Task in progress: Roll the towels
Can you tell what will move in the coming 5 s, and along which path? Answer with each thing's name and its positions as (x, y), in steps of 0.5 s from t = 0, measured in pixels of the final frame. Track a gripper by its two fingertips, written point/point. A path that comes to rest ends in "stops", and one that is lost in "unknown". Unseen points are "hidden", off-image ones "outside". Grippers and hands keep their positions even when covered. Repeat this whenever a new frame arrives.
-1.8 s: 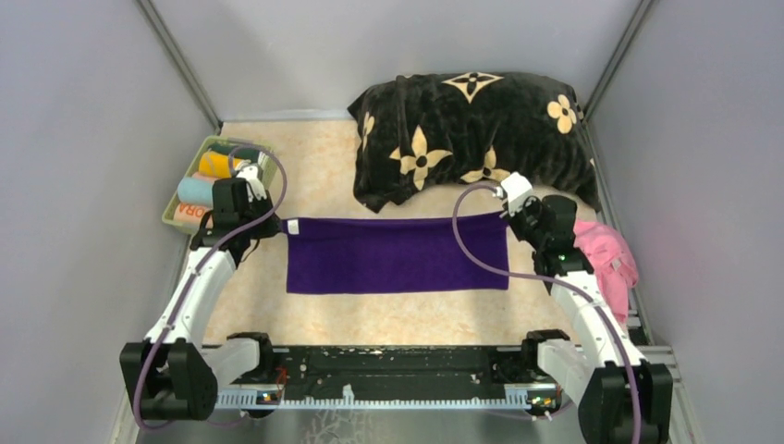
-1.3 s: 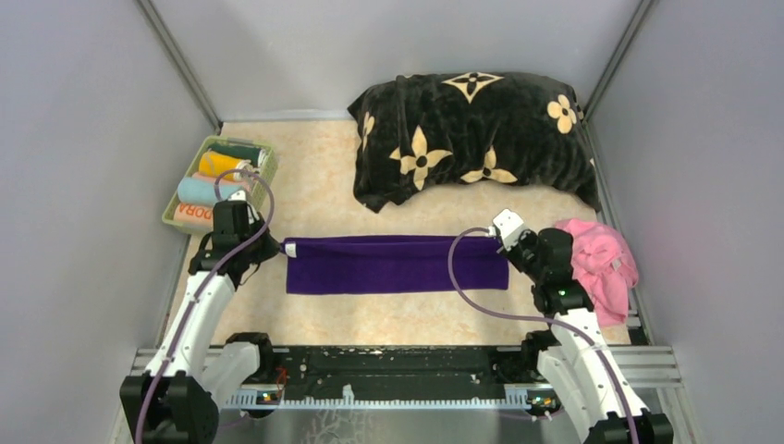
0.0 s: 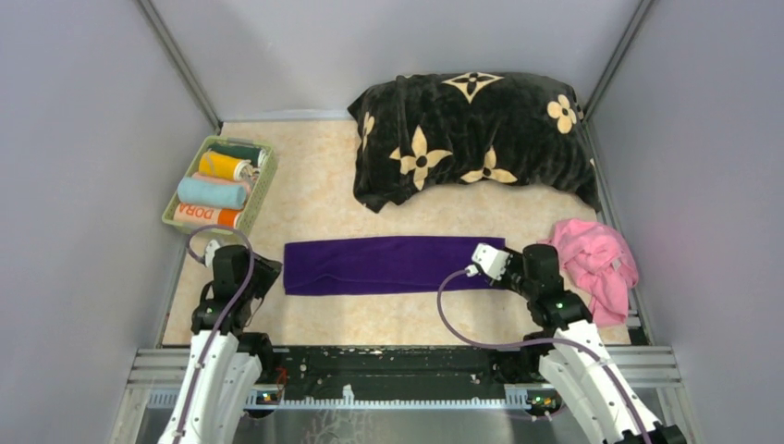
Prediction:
purple towel: (396, 265) (396, 265) (396, 265) (396, 265) (399, 248) stops
robot's left gripper: (271, 273)/(278, 263) (274, 262)/(287, 248) (289, 250)/(303, 238) (295, 246)/(309, 235) (299, 225)/(312, 215) (283, 243)/(298, 232) (289, 266)/(300, 256) (290, 266)/(300, 256) (289, 265)/(297, 256) (293, 263)/(296, 259) (288, 255)/(288, 255)
robot's right gripper: (506, 270)/(513, 257) (503, 245)/(524, 228) (474, 227)/(496, 225) (477, 236)/(496, 241) (484, 217)/(500, 223) (499, 222)/(515, 228) (504, 262)/(513, 266) (505, 261)/(508, 262) (509, 259)/(510, 259) (509, 260)/(510, 260) (514, 263)/(515, 263)

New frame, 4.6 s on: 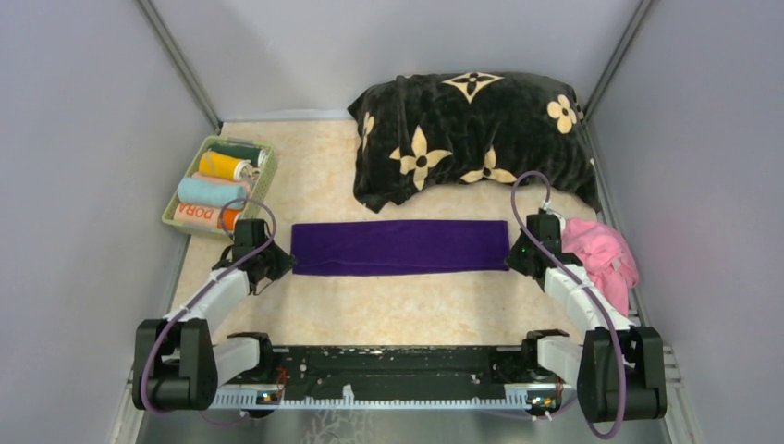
robot's left gripper: (294, 262)/(294, 261) (288, 257)/(288, 257) (294, 268)/(294, 268) (291, 271)/(297, 264) (282, 243)/(292, 233) (304, 232)/(307, 229) (300, 232)/(307, 225) (285, 226)/(301, 217) (275, 227)/(295, 222) stops
robot's right gripper: (509, 260)/(510, 260) (515, 265)/(516, 265) (514, 266)/(514, 266) (509, 260)/(520, 265) (504, 228)/(519, 236) (488, 224)/(501, 231) (494, 217)/(506, 225) (506, 222)/(520, 228) (508, 239)/(519, 241) (505, 239)/(516, 241) (506, 239)/(507, 239)

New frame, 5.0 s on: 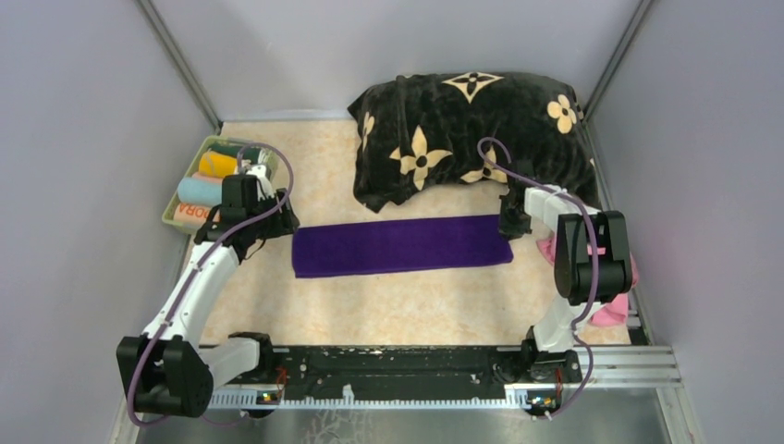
purple towel: (402, 247) (459, 242) (440, 244) (424, 245) (417, 247) stops
robot's left gripper: (277, 226)/(298, 222) (288, 228)/(308, 226) (313, 244)/(330, 239) (340, 256)/(353, 250) (355, 262)/(360, 260) (360, 263)/(361, 263) (362, 264)/(363, 263) (363, 264)/(363, 263) (358, 265)/(362, 264) (348, 259)/(361, 255) (358, 260)/(372, 258)
robot's right gripper: (507, 239)/(507, 239) (562, 220)/(563, 221) (498, 213)/(499, 213) (424, 227)/(425, 227) (391, 237)/(392, 237) (380, 239)/(380, 239) (375, 245)/(376, 245) (369, 243)/(370, 243) (362, 247)/(373, 248) (413, 237)/(428, 238) (427, 234)/(445, 235)

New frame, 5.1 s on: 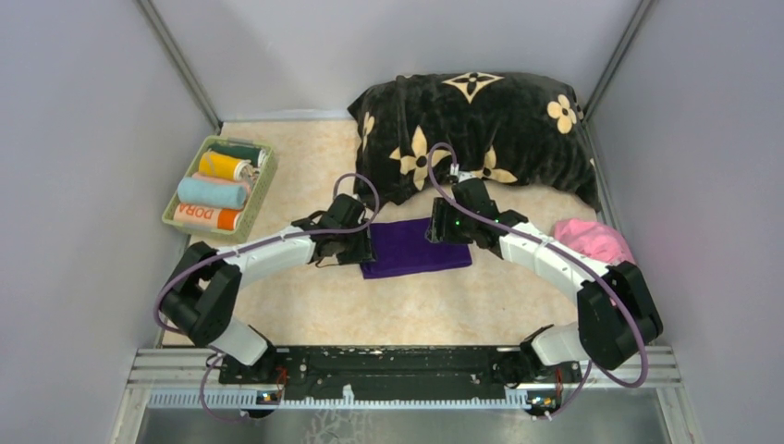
purple towel: (413, 248) (408, 250) (403, 254) (398, 259) (392, 265) (388, 269) stops
robot's left gripper: (362, 260)/(375, 258) (366, 268)/(367, 268) (357, 278)/(358, 278) (346, 291)/(346, 291) (330, 297)/(343, 289) (339, 267)/(349, 263) (332, 277)/(334, 276) (320, 277)/(330, 272) (323, 281)/(334, 275) (341, 237)/(350, 234) (320, 244)/(338, 239)
robot's right gripper: (428, 234)/(446, 235) (432, 234)/(450, 235) (432, 248)/(449, 249) (434, 261)/(450, 263) (423, 242)/(439, 243) (412, 237)/(428, 237) (410, 240)/(425, 241) (410, 234)/(424, 235) (418, 250)/(433, 250) (404, 296)/(418, 291) (419, 258)/(437, 254)

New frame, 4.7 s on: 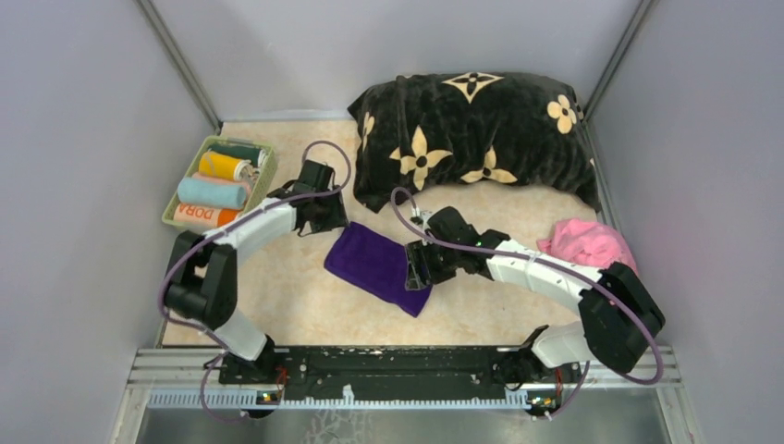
purple towel: (382, 267) (383, 267) (383, 265) (386, 266) (391, 266) (391, 264) (393, 253) stops
robot's left gripper: (332, 227)/(347, 224) (317, 264)/(335, 258) (325, 259)/(330, 258) (342, 230)/(352, 229) (350, 214)/(369, 216) (367, 236)/(379, 235) (379, 213)/(392, 213) (359, 235)/(373, 234) (368, 283)/(376, 282) (354, 280)/(367, 278) (341, 278)/(356, 273)
robot's right gripper: (407, 285)/(424, 279) (422, 261)/(440, 256) (437, 269)/(442, 268) (415, 310)/(423, 306) (419, 255)/(433, 252) (403, 231)/(414, 229) (419, 221)/(429, 222) (395, 250)/(405, 247) (395, 297)/(402, 293) (397, 305)/(405, 300) (383, 297)/(387, 294)

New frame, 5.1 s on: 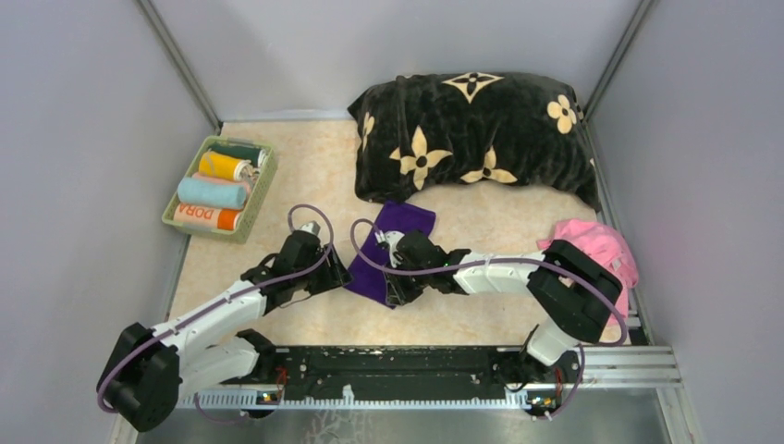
robot's left gripper: (336, 282)/(352, 277) (336, 287)/(351, 278) (336, 293)/(352, 282) (338, 295)/(354, 282) (342, 297)/(354, 284) (344, 289)/(351, 281) (336, 287)/(339, 284) (327, 286)/(334, 280) (317, 277)/(333, 265) (324, 292)/(340, 282) (330, 288)/(344, 278)
robot's right gripper: (387, 301)/(390, 299) (388, 308)/(397, 298) (388, 309)/(396, 299) (393, 302)/(394, 301) (381, 308)/(382, 307) (378, 310)/(379, 309) (374, 311)/(375, 310) (373, 307)/(374, 306) (376, 298)/(377, 297) stops

